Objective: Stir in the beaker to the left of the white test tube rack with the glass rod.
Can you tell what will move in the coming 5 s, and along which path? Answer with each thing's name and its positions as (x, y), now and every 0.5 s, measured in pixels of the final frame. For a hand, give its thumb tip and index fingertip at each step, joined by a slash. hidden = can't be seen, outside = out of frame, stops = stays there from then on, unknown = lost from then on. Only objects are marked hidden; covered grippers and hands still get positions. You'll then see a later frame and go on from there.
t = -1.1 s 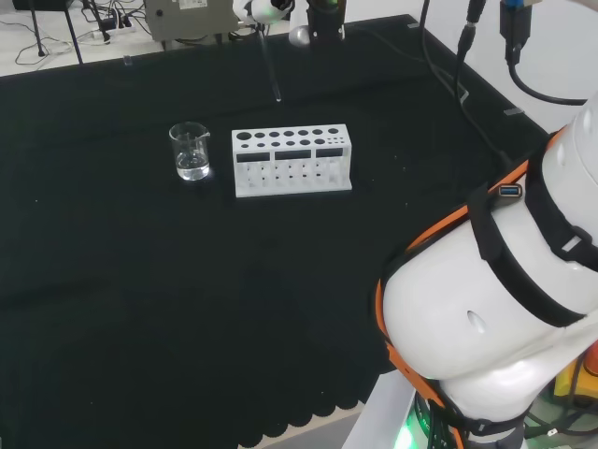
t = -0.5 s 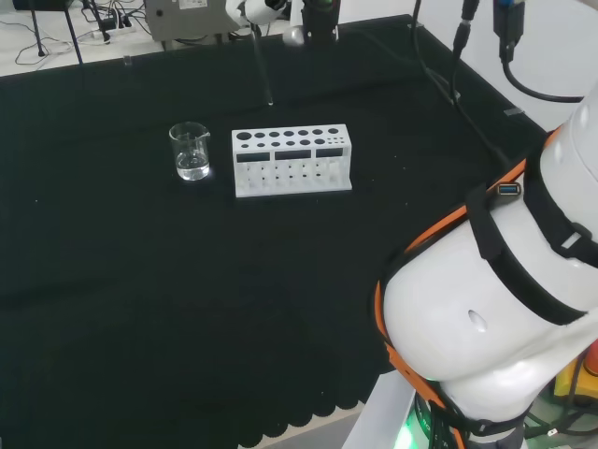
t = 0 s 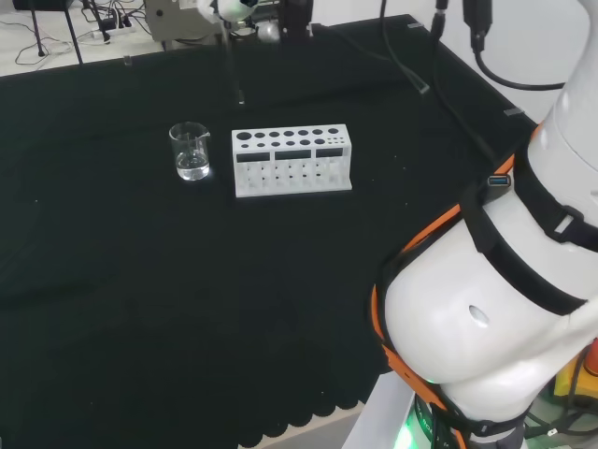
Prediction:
glass rod: (230, 53) (191, 56) (175, 62) (166, 76) (168, 80) (179, 91) (189, 107) (195, 120) (180, 121) (178, 117) (189, 119)
five-fingered robot hand: (223, 13)/(214, 18) (187, 14)/(176, 19) (171, 19)/(159, 23) (163, 31)/(151, 33) (165, 34)/(154, 36) (175, 45)/(165, 48) (184, 60)/(175, 65) (191, 73)/(181, 79) (176, 75)/(166, 80) (172, 71)/(163, 77) (183, 72)/(175, 79)

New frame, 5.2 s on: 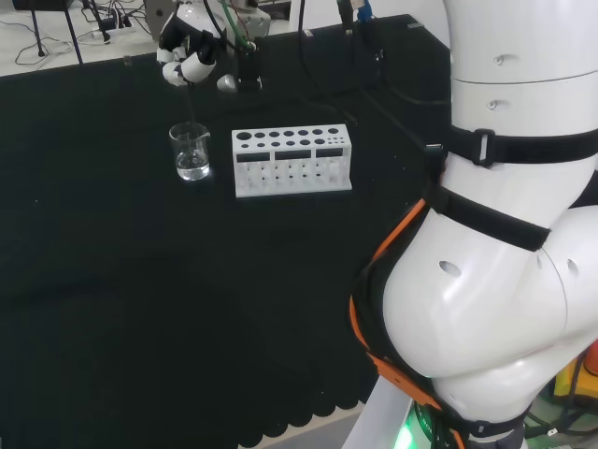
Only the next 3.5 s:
glass rod: (193, 120) (177, 126) (182, 123) (193, 119) (194, 122) (181, 119) (187, 114) (197, 114)
five-fingered robot hand: (188, 73)/(179, 80) (169, 79)/(161, 86) (176, 76)/(168, 83) (189, 71)/(181, 78) (190, 76)/(182, 81) (176, 71)/(167, 78) (183, 66)/(175, 73) (195, 66)/(186, 72)

